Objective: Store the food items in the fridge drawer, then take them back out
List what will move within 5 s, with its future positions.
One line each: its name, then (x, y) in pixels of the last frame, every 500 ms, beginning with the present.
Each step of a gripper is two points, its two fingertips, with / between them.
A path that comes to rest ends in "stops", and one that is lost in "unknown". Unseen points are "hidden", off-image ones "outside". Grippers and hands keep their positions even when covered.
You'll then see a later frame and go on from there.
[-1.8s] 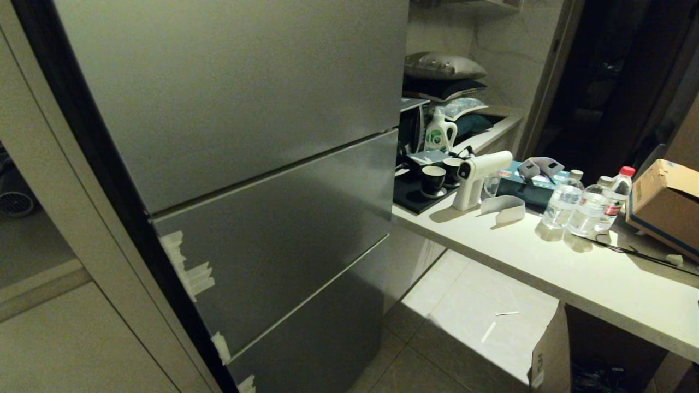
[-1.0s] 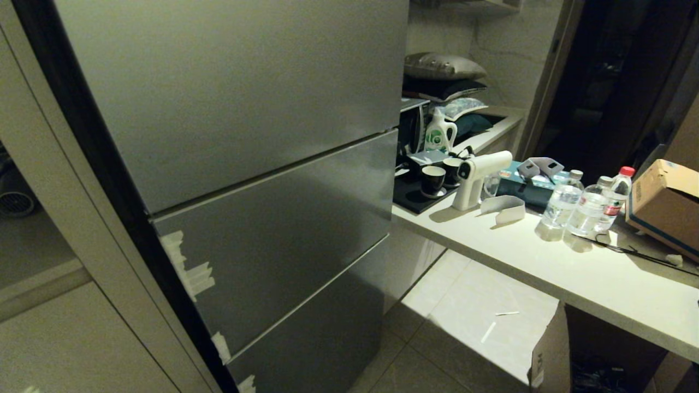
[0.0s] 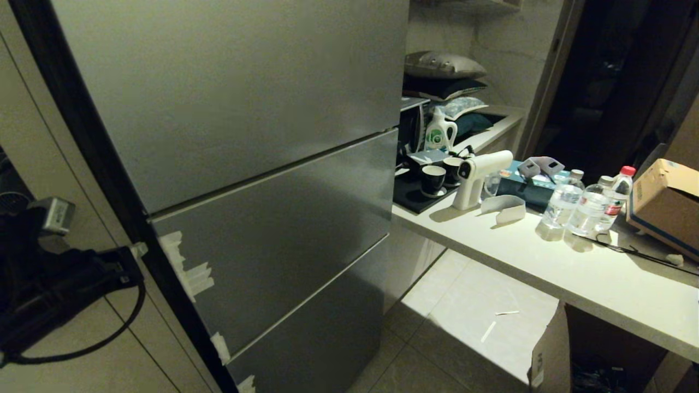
silver middle fridge door: (289, 234) (289, 234) (289, 234) (289, 234) (289, 234) (296, 239) (310, 252) (367, 268) (465, 265) (493, 241) (510, 225)
robot's left gripper: (140, 237)/(142, 237) (150, 233)/(152, 232) (165, 238)/(166, 237) (173, 241)/(175, 241) (181, 246)/(183, 246) (194, 255)/(196, 255) (218, 270)/(219, 271) (254, 305)/(256, 307) (205, 300)/(206, 301) (36, 287)/(39, 287) outside

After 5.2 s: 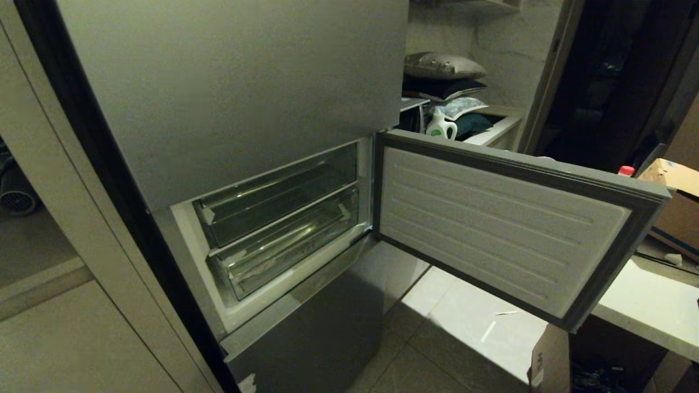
silver middle fridge door: (510, 223) (510, 226) (509, 228) (509, 228) (509, 228) (509, 228) (507, 228) (598, 251) (683, 278) (686, 296) (696, 317)
clear plastic fridge drawer: (285, 241) (285, 241) (285, 241) (285, 241) (285, 241) (285, 241) (282, 242) (353, 235) (443, 237) (546, 259) (584, 264)

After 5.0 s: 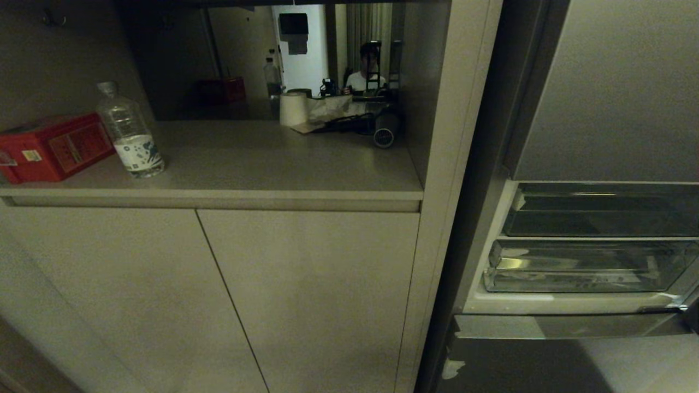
clear plastic fridge drawer: (584, 264) (591, 252) (597, 240) (602, 228) (608, 216) stops
robot's right gripper: outside outside outside outside outside (570, 283)/(593, 278) (535, 236)/(577, 231) (522, 223)/(569, 219) (512, 221)/(561, 218) (510, 215)/(560, 213) (505, 208)/(554, 207)

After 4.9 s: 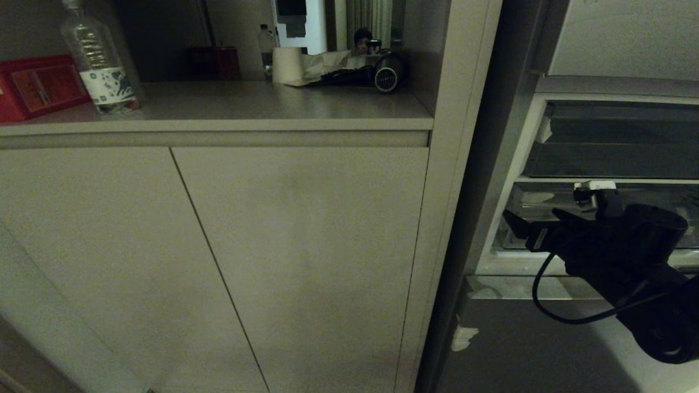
clear plastic fridge drawer: (608, 216) (608, 216) (608, 216) (608, 216) (609, 216) (611, 220) (617, 227) (623, 235) (628, 241) stops
robot's right gripper: (505, 208)/(555, 207) (500, 209)/(548, 209) (500, 207)/(547, 207) (501, 208)/(536, 207) (506, 206)/(507, 206) (510, 208)/(512, 208) (525, 223)/(527, 223) (535, 243)/(537, 243) (536, 254)/(559, 253) (547, 269)/(592, 267) (586, 255)/(627, 256)

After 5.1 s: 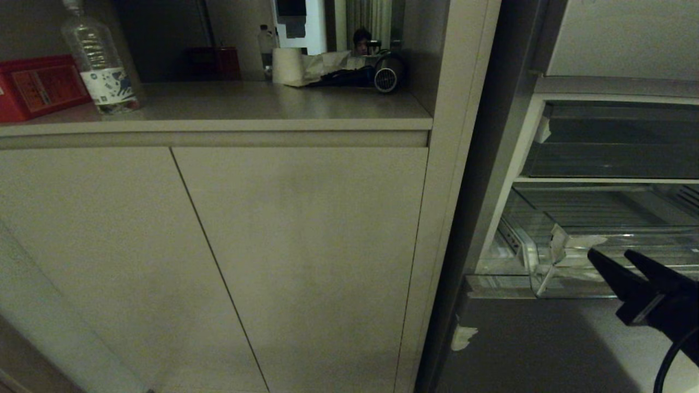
clear plastic fridge drawer: (628, 241) (628, 241) (628, 241) (628, 241) (629, 242) (634, 249) (642, 260) (652, 273) (659, 282) stops
robot's right gripper: (591, 246)/(629, 248) (614, 203)/(616, 203) (595, 187)/(597, 187) (581, 194)/(582, 194) (590, 208)/(591, 208) (590, 218)/(591, 218) (609, 244)/(610, 244) (636, 268)/(638, 268) (658, 283)/(660, 283) (668, 240)/(670, 240) outside

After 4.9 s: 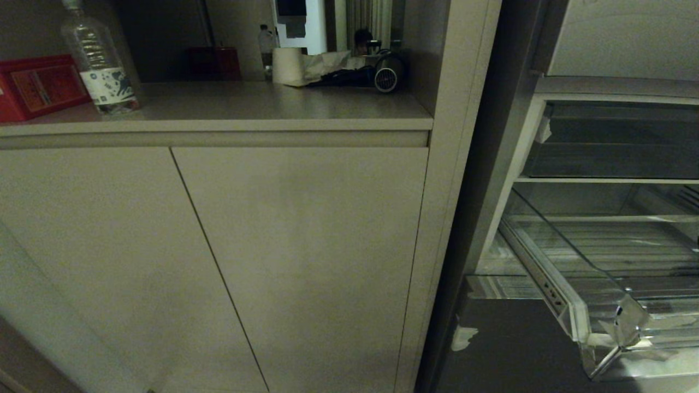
silver middle fridge door: hidden hidden hidden hidden hidden (686, 205) (650, 184) (554, 171) (442, 162) (328, 157) (291, 158)
clear plastic fridge drawer: (659, 282) (659, 282) (659, 282) (659, 282) (649, 278) (563, 254) (453, 231) (350, 231) (239, 244) (117, 274) (76, 290)

